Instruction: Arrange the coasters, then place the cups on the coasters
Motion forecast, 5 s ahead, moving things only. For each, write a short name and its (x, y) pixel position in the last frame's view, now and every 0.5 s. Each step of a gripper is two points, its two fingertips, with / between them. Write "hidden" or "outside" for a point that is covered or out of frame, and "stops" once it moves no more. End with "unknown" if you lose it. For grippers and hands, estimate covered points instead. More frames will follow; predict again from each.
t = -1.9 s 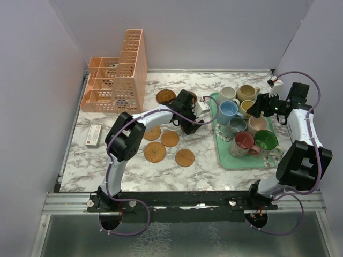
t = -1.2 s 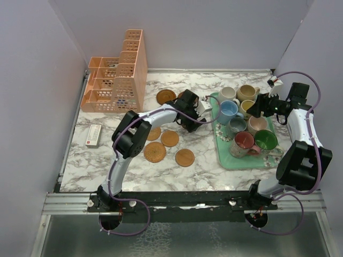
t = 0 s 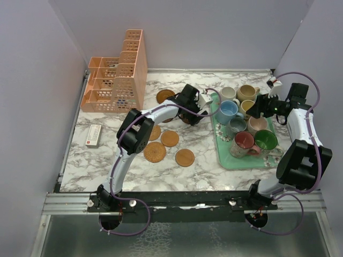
robot's left gripper: (189, 111)/(197, 122) (189, 110)/(197, 122) (188, 109)/(196, 122) (180, 109)/(188, 123) (187, 106)/(196, 118) (189, 108)/(198, 120) (189, 108)/(197, 119) (188, 109)/(196, 120) (189, 110)/(197, 121) (182, 112)/(189, 127) (166, 128)/(172, 142)

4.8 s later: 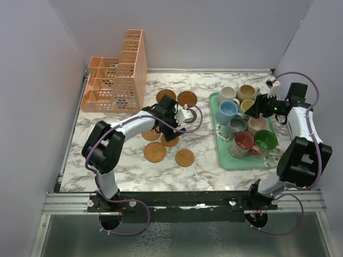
light wooden coaster: (170, 138) (170, 138) (170, 138) (170, 137) (168, 134) (166, 133) stops
robot's left gripper: (168, 124)/(175, 139) (170, 129)/(176, 144) (171, 134)/(175, 148) (169, 133)/(174, 146) (167, 129)/(172, 142) (165, 128)/(170, 140) (164, 128)/(170, 140) (163, 128)/(169, 139) (164, 128)/(169, 139) (163, 128)/(169, 140) (171, 133)/(175, 147)

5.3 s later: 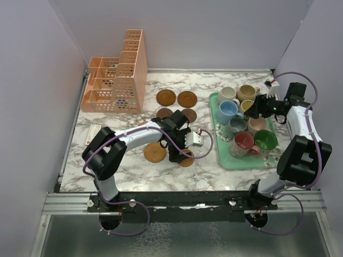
light wooden coaster: (185, 157) (185, 157) (185, 157) (186, 149) (187, 141) (186, 139) (186, 139) (186, 139) (187, 137) (187, 134) (188, 133)
robot's left gripper: (181, 146)/(181, 163) (186, 156)/(182, 173) (187, 152)/(184, 169) (189, 143)/(188, 160) (192, 133)/(193, 148) (197, 129)/(197, 144) (193, 130)/(194, 146) (184, 136)/(183, 152) (187, 134)/(186, 149) (191, 131)/(190, 145) (194, 130)/(193, 144)

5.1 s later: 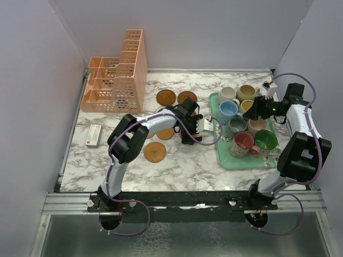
large woven rattan coaster: (155, 152) (155, 152) (155, 152) (155, 152) (155, 152) (159, 153) (179, 157) (190, 156) (191, 156) (190, 155) (188, 154)
robot's left gripper: (194, 130)/(193, 144) (194, 130)/(193, 144) (194, 129)/(194, 145) (178, 117)/(182, 134) (151, 135)/(156, 151) (155, 137)/(158, 154) (180, 141)/(181, 158) (191, 140)/(191, 156) (190, 139)/(190, 156) (189, 138)/(189, 155) (187, 137)/(187, 154)
robot's right gripper: (244, 115)/(252, 113) (244, 114)/(252, 112) (245, 109)/(254, 106) (241, 103)/(253, 99) (238, 110)/(249, 104) (238, 108)/(249, 102) stops

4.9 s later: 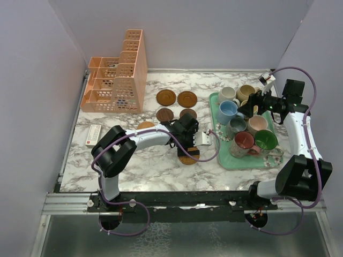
woven rattan coaster: (146, 130) (146, 130) (146, 130) (146, 130) (146, 130) (146, 131) (143, 152) (153, 155) stops
robot's left gripper: (187, 138)/(187, 154) (188, 136)/(188, 153) (175, 119)/(180, 137) (143, 118)/(153, 133) (142, 120)/(148, 133) (142, 121)/(148, 133) (145, 140)/(149, 154) (162, 142)/(164, 155) (166, 139)/(168, 154) (151, 135)/(155, 150) (151, 140)/(155, 154)

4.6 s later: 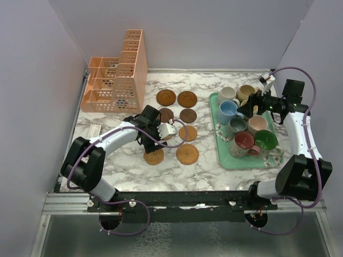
woven rattan coaster: (153, 155) (157, 155) (160, 155) (162, 154) stops
patterned mug with red interior: (243, 145) (243, 145) (243, 145) (243, 145) (243, 145) (243, 145) (243, 145) (243, 145) (241, 146) (239, 149) (233, 149)
robot's left gripper: (151, 136)/(155, 151) (153, 140)/(156, 154) (159, 140)/(162, 154) (160, 139)/(163, 153) (161, 137)/(164, 151) (162, 136)/(165, 152) (167, 126)/(171, 144) stops
robot's right gripper: (238, 109)/(249, 102) (238, 109)/(249, 102) (238, 109)/(249, 102) (238, 109)/(249, 102) (238, 109)/(249, 102) (238, 109)/(249, 102) (244, 121)/(251, 115) (244, 135)/(248, 128) (239, 136)/(242, 130) (235, 139)/(238, 134) (237, 138)/(239, 136)

